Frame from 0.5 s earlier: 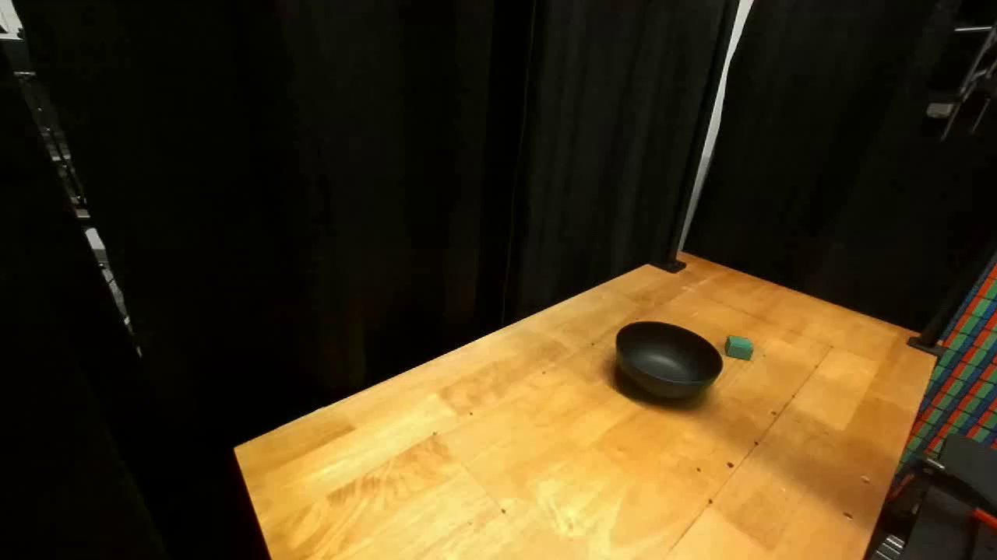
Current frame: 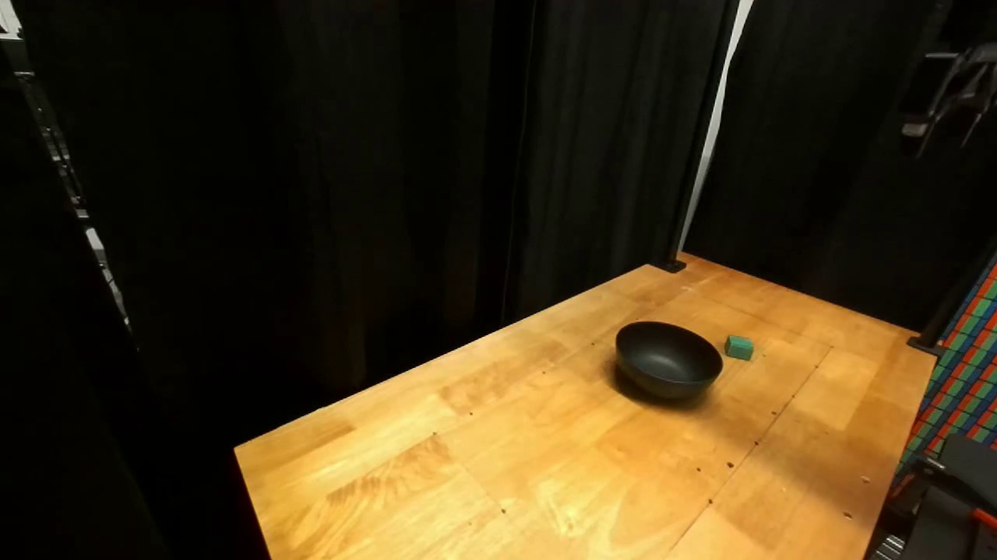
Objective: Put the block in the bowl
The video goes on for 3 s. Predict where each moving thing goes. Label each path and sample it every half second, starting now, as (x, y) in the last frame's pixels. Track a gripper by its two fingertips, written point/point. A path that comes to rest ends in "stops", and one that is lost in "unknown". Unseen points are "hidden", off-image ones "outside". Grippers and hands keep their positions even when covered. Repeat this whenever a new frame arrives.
green block: (738, 347) (738, 347) (738, 347) (738, 347) (738, 347) (726, 322) (710, 292)
gripper: (952, 145)/(911, 156) (870, 256)/(812, 264) (805, 316)/(750, 315) (774, 343)/(722, 338) (758, 356)/(723, 353) (752, 329)/(728, 326) (715, 303)/(691, 297)

